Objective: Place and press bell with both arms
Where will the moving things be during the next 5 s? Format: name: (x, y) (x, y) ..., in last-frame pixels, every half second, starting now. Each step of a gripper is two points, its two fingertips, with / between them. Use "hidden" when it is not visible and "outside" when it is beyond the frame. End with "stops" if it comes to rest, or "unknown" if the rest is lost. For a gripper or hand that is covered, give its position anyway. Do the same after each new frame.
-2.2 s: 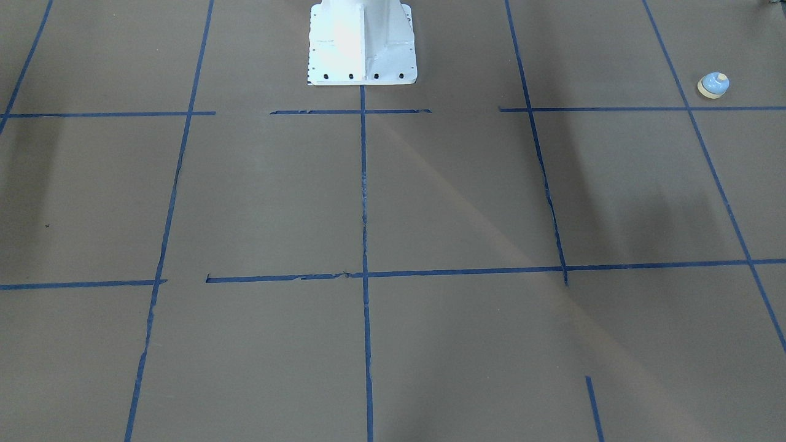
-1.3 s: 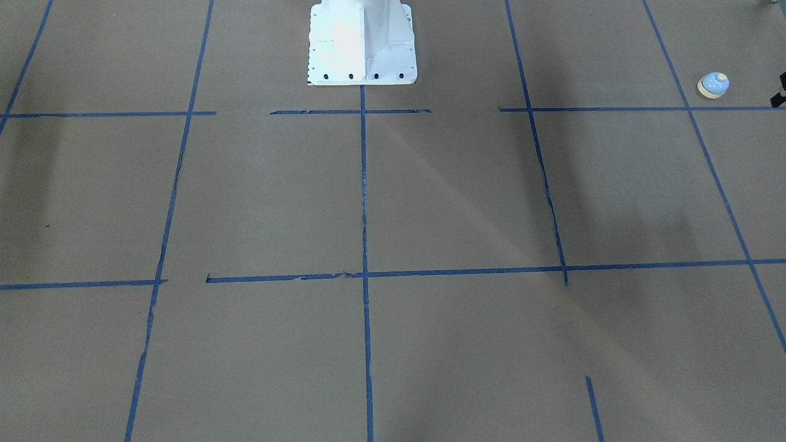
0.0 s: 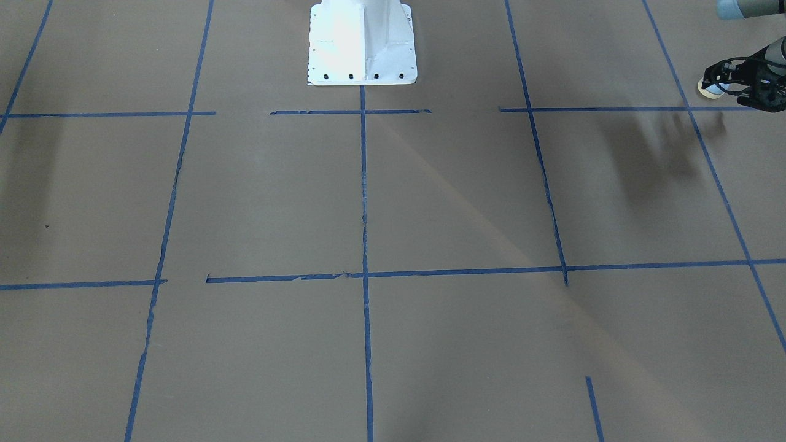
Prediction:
small blue bell: (714, 85) (714, 85) (714, 85) (714, 85) (714, 85) (709, 93) (698, 117) (683, 149) (639, 179) (537, 204) (434, 229)
robot's left gripper: (737, 97)/(702, 88) (733, 94)/(699, 85) (732, 91)/(699, 82) (730, 91)/(697, 81) (721, 92)/(698, 85) (716, 99)/(694, 91) (724, 116)/(698, 108) (709, 149)/(682, 143) (659, 189)/(630, 183) (533, 203)/(502, 202) (415, 235)/(384, 240)

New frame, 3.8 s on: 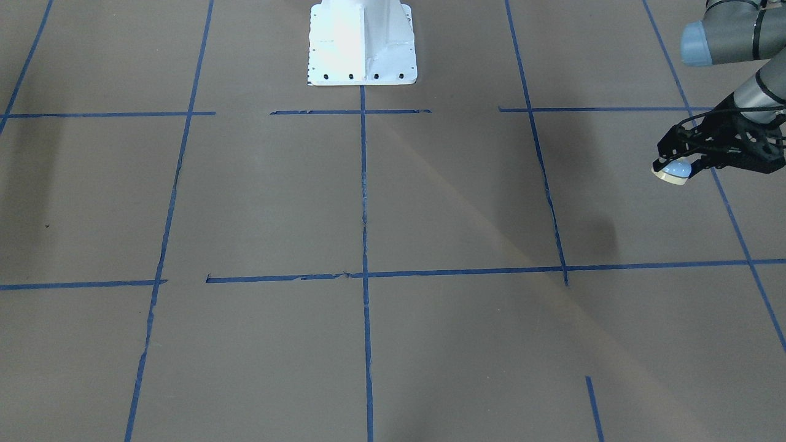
small blue bell: (673, 171) (571, 196) (468, 220) (393, 241) (373, 253) (366, 257) stops
robot's left gripper: (682, 177)/(654, 171) (579, 200)/(549, 196) (447, 223)/(416, 227) (385, 249)/(354, 254) (380, 248)/(350, 253) (386, 246)/(346, 252) (396, 248)/(351, 255) (484, 229)/(435, 229) (638, 202)/(587, 196) outside/(737, 174) outside
robot's right gripper: outside outside outside outside outside outside outside outside outside (126, 184)/(72, 199) (259, 190)/(207, 198)

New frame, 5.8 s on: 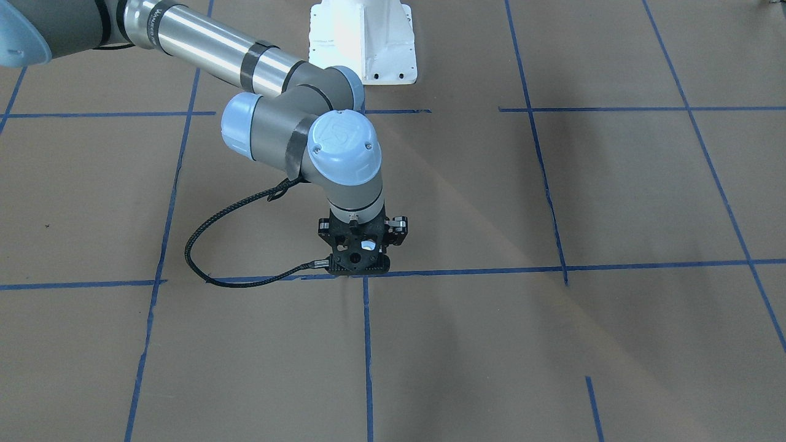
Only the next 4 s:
robot's right gripper: (389, 258)/(352, 259) (370, 263)/(370, 263) (368, 261)/(368, 261) (373, 262)/(373, 262) (365, 269)/(360, 269) (269, 290)/(218, 294) (59, 259)/outside outside outside

